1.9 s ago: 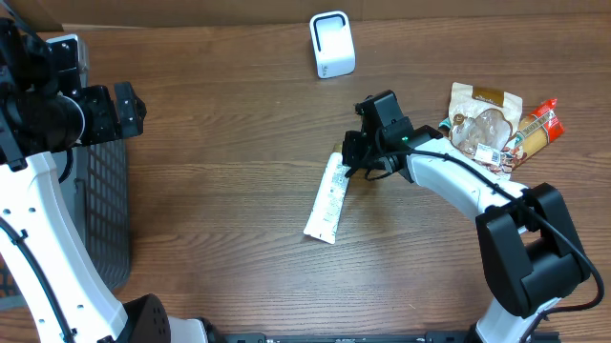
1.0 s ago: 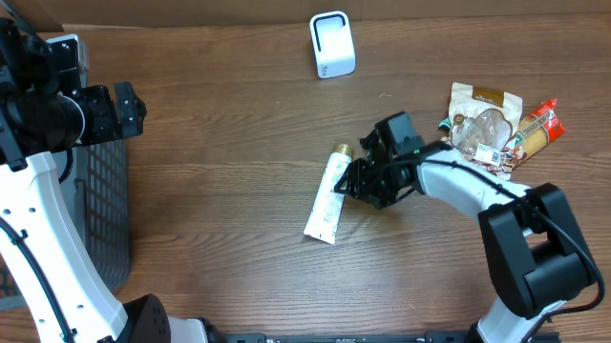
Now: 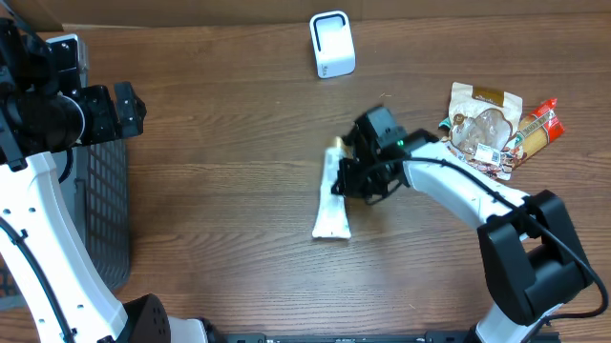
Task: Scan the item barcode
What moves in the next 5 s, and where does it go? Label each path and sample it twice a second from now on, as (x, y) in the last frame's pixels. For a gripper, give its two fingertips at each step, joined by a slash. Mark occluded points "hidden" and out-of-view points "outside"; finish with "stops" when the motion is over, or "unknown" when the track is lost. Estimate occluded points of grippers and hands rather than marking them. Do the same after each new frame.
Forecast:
white tube with gold cap: (333, 190) (306, 147) (311, 141) (336, 80) (360, 19) (368, 16) (364, 19) (345, 27) (375, 40) (501, 91) (521, 168)
robot's right gripper: (335, 193)/(336, 193) (308, 149)/(308, 149) (315, 144)/(315, 144) (356, 75)/(356, 75) (364, 5)/(364, 5) (371, 27)/(371, 27) (369, 27)/(369, 27) (343, 46)/(343, 46) (359, 44)/(359, 44) (502, 94)/(502, 94) (530, 173)/(530, 173)

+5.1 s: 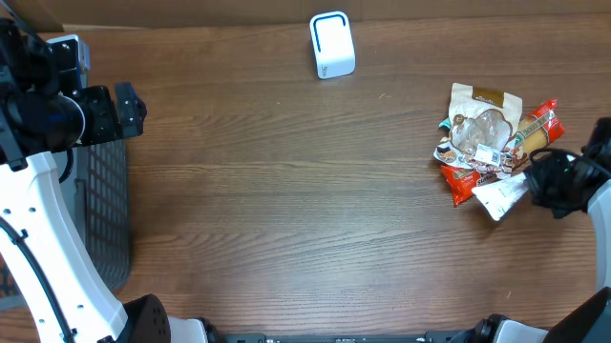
white tube with gold cap: (520, 185) (510, 195) stops
robot's left gripper: (81, 122)/(142, 109) (81, 122)/(142, 109) (81, 122)/(142, 109) (81, 122)/(142, 109) (81, 122)/(142, 109) (81, 122)/(142, 109) (81, 122)/(142, 109) (81, 122)/(142, 109) (108, 138)/(173, 134) (135, 167)/(199, 171) (172, 171)/(232, 185)
robot's right gripper: (528, 182)/(528, 182) (498, 172)/(527, 209) (520, 159)/(566, 187) (511, 149)/(567, 162) (456, 171)/(510, 160) (440, 197)/(487, 190) stops

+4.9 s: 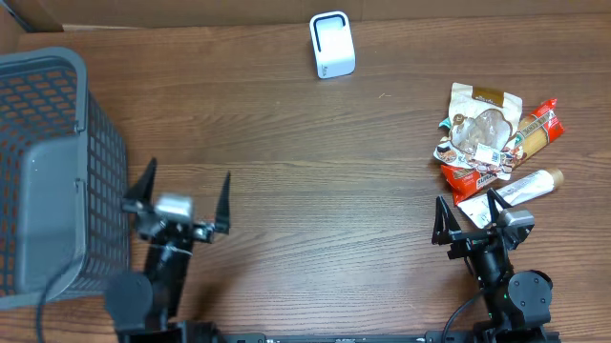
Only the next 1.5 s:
robot's left gripper: (163, 162)/(225, 175) (196, 194)/(246, 209) stops

